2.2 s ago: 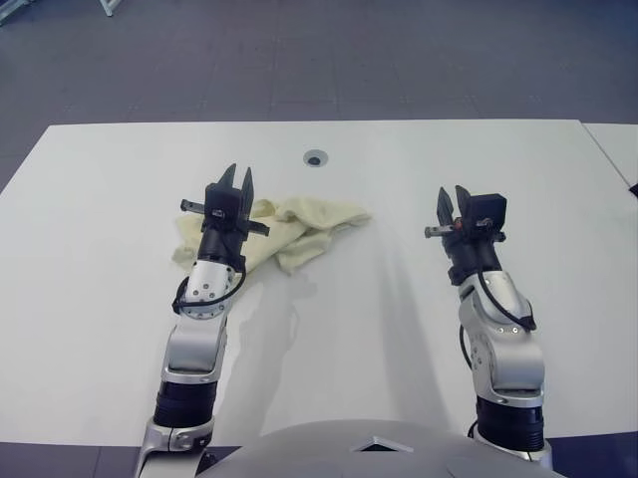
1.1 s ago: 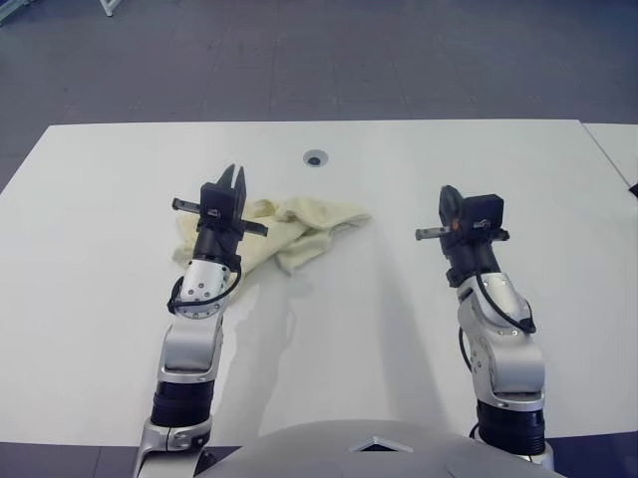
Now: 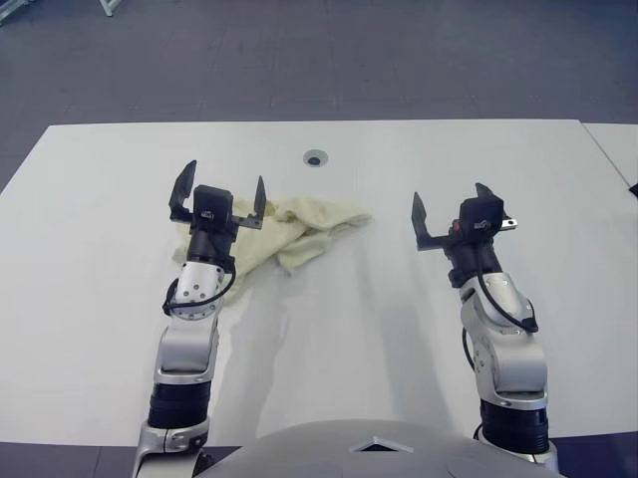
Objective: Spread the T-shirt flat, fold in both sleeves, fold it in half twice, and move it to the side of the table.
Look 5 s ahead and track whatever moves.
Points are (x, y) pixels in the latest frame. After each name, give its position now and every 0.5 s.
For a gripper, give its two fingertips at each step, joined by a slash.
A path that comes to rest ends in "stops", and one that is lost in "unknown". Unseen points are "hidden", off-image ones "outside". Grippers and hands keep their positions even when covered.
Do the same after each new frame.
pale yellow T-shirt: (261, 237) (261, 239) (311, 273) (360, 309) (366, 321) (363, 321) stops
left gripper: (195, 159)/(261, 175) (198, 205)/(240, 238) (272, 226)/(299, 268) (329, 251)/(342, 301) (338, 259)/(347, 311) (337, 259)/(345, 312) (336, 259)/(344, 312) (320, 240)/(330, 294) (305, 220)/(317, 276) (339, 231)/(334, 283) (336, 259)/(331, 286)
right gripper: (416, 191)/(477, 182) (424, 187)/(488, 176) (421, 233)/(471, 189) (402, 286)/(437, 229) (403, 311)/(426, 253) (406, 307)/(421, 262) (404, 294)/(412, 270) (401, 311)/(401, 294) (399, 329)/(390, 318) (401, 340)/(392, 329) (401, 349)/(392, 338)

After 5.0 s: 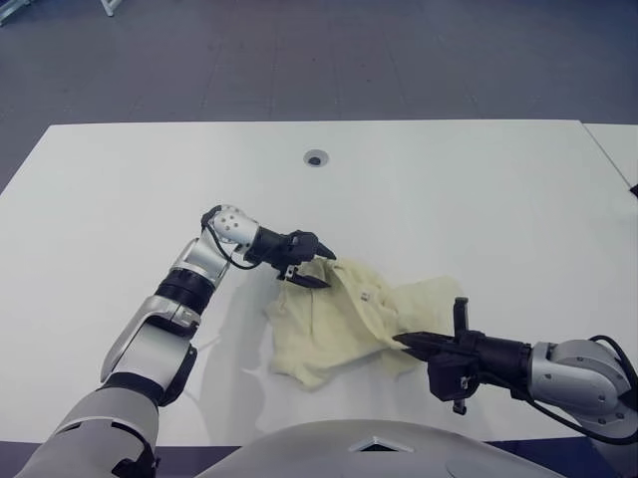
pale yellow T-shirt: (360, 320) (360, 320) (384, 263) (366, 157) (368, 136) (361, 250) (351, 308) (346, 314) (345, 314) (351, 312) (362, 311)
left gripper: (336, 259)/(331, 286) (331, 259)/(328, 268) (329, 186)/(331, 192) (309, 87)/(309, 92) (307, 81)/(306, 87) (285, 281)/(281, 288) (287, 347)/(282, 367) (277, 242)/(279, 278) (261, 188)/(268, 231) (260, 191)/(264, 240) (275, 165)/(271, 214)
right gripper: (401, 349)/(392, 338) (400, 349)/(391, 338) (430, 186)/(432, 177) (437, 78)/(438, 67) (436, 88)/(436, 76) (415, 323)/(412, 314) (418, 387)/(415, 369) (422, 339)/(432, 307) (433, 313)/(451, 269) (455, 320)/(476, 269) (473, 317)/(496, 266)

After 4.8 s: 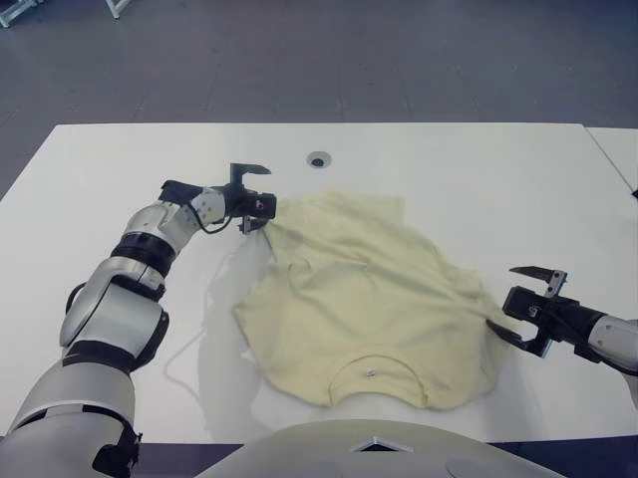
pale yellow T-shirt: (369, 307) (351, 318) (349, 315) (353, 314) (359, 312) (364, 306) (366, 304) (361, 300) (361, 283) (363, 276) (364, 269)
left gripper: (272, 172)/(268, 221) (279, 153)/(276, 204) (322, 113)/(330, 174) (272, 234)/(272, 289) (273, 277)/(259, 332) (267, 281)/(250, 334) (286, 269)/(273, 326) (278, 251)/(275, 308) (263, 248)/(260, 295) (243, 256)/(258, 291) (223, 264)/(257, 287)
right gripper: (485, 320)/(508, 270) (455, 314)/(477, 260) (413, 208)/(450, 170) (416, 213)/(453, 180) (403, 219)/(439, 186) (438, 200)/(481, 167) (442, 193)/(495, 155) (422, 335)/(453, 281) (463, 317)/(493, 275) (469, 304)/(508, 283) (476, 291)/(522, 291)

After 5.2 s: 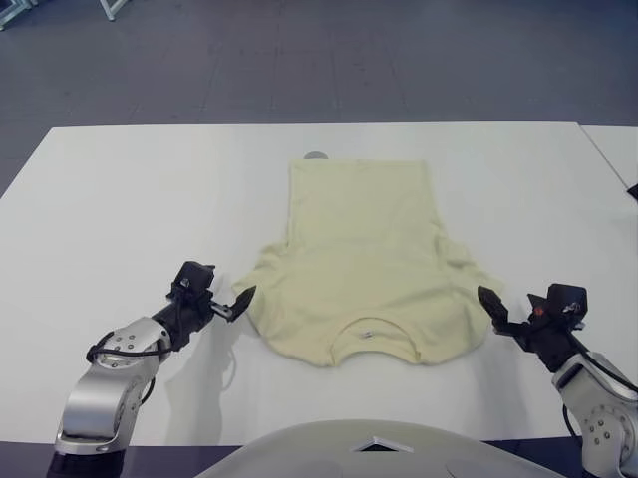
left gripper: (215, 267)/(256, 286) (232, 284)/(253, 291) (249, 285)/(252, 288) (270, 268)/(273, 271) (314, 278)/(317, 281) (299, 251)/(313, 267) (283, 223)/(310, 254) (285, 199)/(316, 236) (290, 176)/(325, 218) (265, 246)/(293, 297) (271, 280)/(287, 333)
right gripper: (478, 286)/(527, 294) (490, 287)/(518, 293) (486, 282)/(490, 282) (475, 276)/(478, 276) (439, 259)/(444, 258) (430, 254)/(444, 250) (421, 249)/(444, 243) (428, 267)/(464, 251) (439, 292)/(489, 264) (455, 318)/(503, 280) (453, 346)/(488, 297)

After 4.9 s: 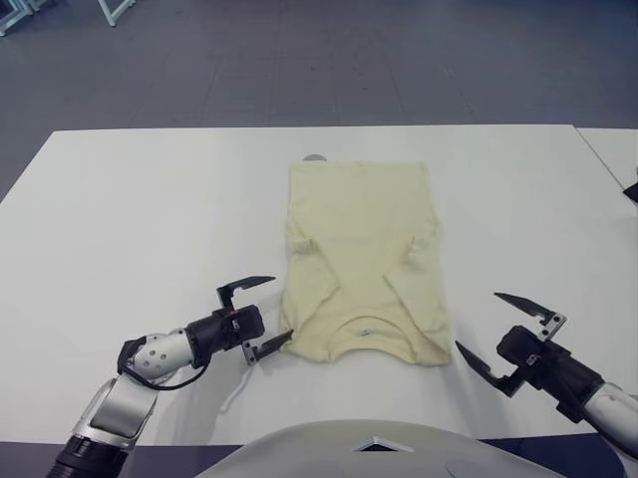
pale yellow T-shirt: (364, 264) (363, 265) (362, 266) (362, 266) (362, 266) (358, 280) (353, 315) (349, 338) (344, 352) (345, 337) (345, 325)
left gripper: (276, 278)/(294, 331) (252, 288)/(260, 344) (280, 300)/(276, 342) (290, 318)/(284, 341) (289, 333)/(286, 338) (275, 344)/(272, 348) (254, 373)/(250, 381) (242, 401)/(235, 411) (237, 407)/(231, 419) (263, 297)/(266, 305) (260, 286)/(263, 293)
right gripper: (455, 341)/(493, 293) (445, 366)/(468, 315) (432, 357)/(446, 311) (431, 353)/(437, 325) (433, 348)/(431, 338) (438, 358)/(437, 349) (447, 390)/(451, 374) (464, 405)/(472, 384) (456, 395)/(469, 375) (409, 284)/(421, 270) (394, 262)/(405, 251)

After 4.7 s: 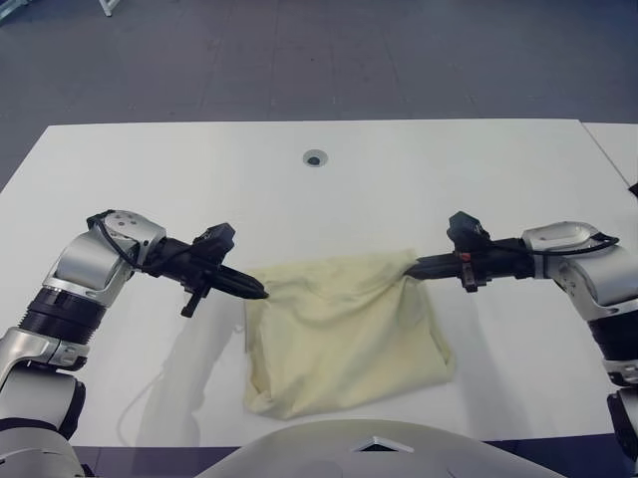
pale yellow T-shirt: (345, 333) (345, 321) (345, 301) (339, 301) (345, 294) (342, 292) (344, 287) (348, 281) (350, 279) stops
left gripper: (265, 289)/(268, 296) (257, 285)/(260, 291) (263, 271)/(266, 278) (296, 231)/(305, 256) (274, 227)/(289, 273) (283, 220)/(298, 275) (287, 235)/(293, 291) (289, 244)/(286, 299) (306, 176)/(304, 237) (323, 108)/(322, 174) (326, 79)/(329, 147)
right gripper: (403, 274)/(414, 260) (389, 254)/(399, 245) (386, 212)/(393, 203) (380, 237)/(401, 210) (400, 233)/(439, 208) (393, 222)/(428, 185) (392, 221)/(418, 178) (394, 235)/(411, 188) (402, 276)/(418, 223) (410, 316)/(424, 258) (417, 348)/(429, 286)

